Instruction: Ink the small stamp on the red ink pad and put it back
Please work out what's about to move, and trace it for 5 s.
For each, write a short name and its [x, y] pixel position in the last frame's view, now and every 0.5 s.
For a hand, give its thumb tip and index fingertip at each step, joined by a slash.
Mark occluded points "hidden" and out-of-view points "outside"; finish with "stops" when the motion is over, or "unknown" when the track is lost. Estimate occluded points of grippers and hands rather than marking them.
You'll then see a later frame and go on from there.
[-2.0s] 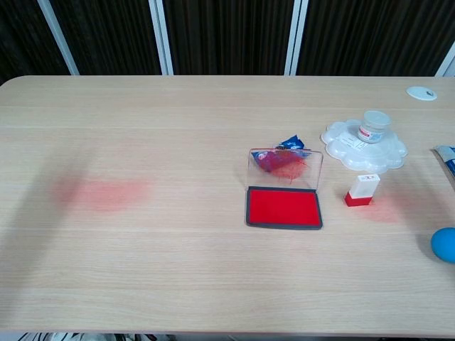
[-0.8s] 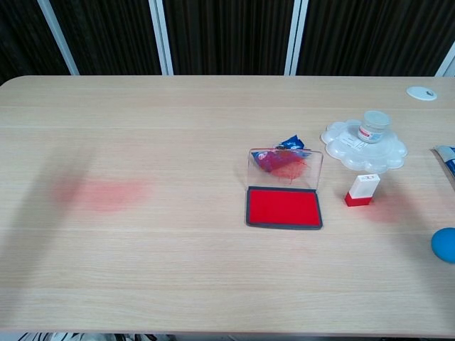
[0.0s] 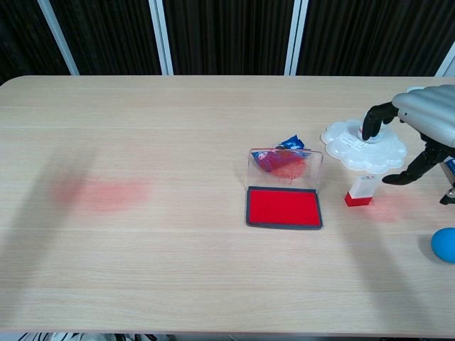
small white and red stamp: [362, 190] [362, 190] [362, 190] [362, 190] [362, 190] [362, 190] [362, 189] [354, 185] [322, 187] [293, 190] [282, 191]
robot hand: [384, 180]/[365, 139] [373, 188]/[360, 156] [367, 192]/[358, 170] [360, 195]/[354, 178] [358, 196]/[353, 182] [358, 194]/[353, 183] [357, 193]/[352, 183] [348, 189]/[343, 177] [317, 192]/[311, 180] [287, 194]/[282, 182] [275, 195]/[271, 183]

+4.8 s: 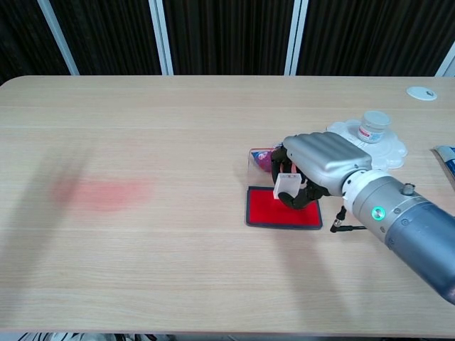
small white and red stamp: [287, 191] [275, 192] [278, 194] [279, 195] [282, 193] [286, 193] [285, 191] [293, 179] [342, 163] [368, 177] [364, 184]
robot hand: [279, 195]/[275, 183] [269, 195]/[264, 183] [271, 198]/[268, 186] [272, 199]/[269, 186] [275, 196]/[272, 184] [279, 196]/[275, 184] [278, 195]/[274, 183] [288, 182]/[284, 170] [336, 168]/[332, 155] [361, 180]/[358, 169] [358, 188]/[355, 177]

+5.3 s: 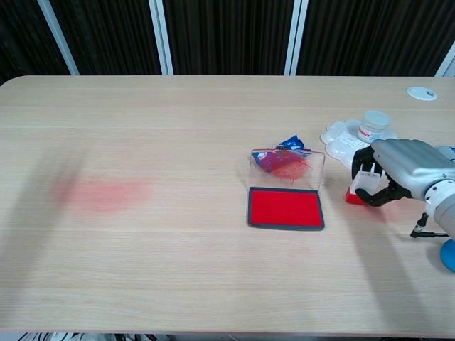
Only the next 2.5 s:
blue ball: [454, 256] [454, 277] hidden hidden hidden hidden
robot hand: [357, 191]/[354, 180] [357, 192]/[354, 182] [358, 196]/[355, 184] [360, 203]/[353, 176] [368, 201]/[353, 147] [380, 193]/[361, 123]

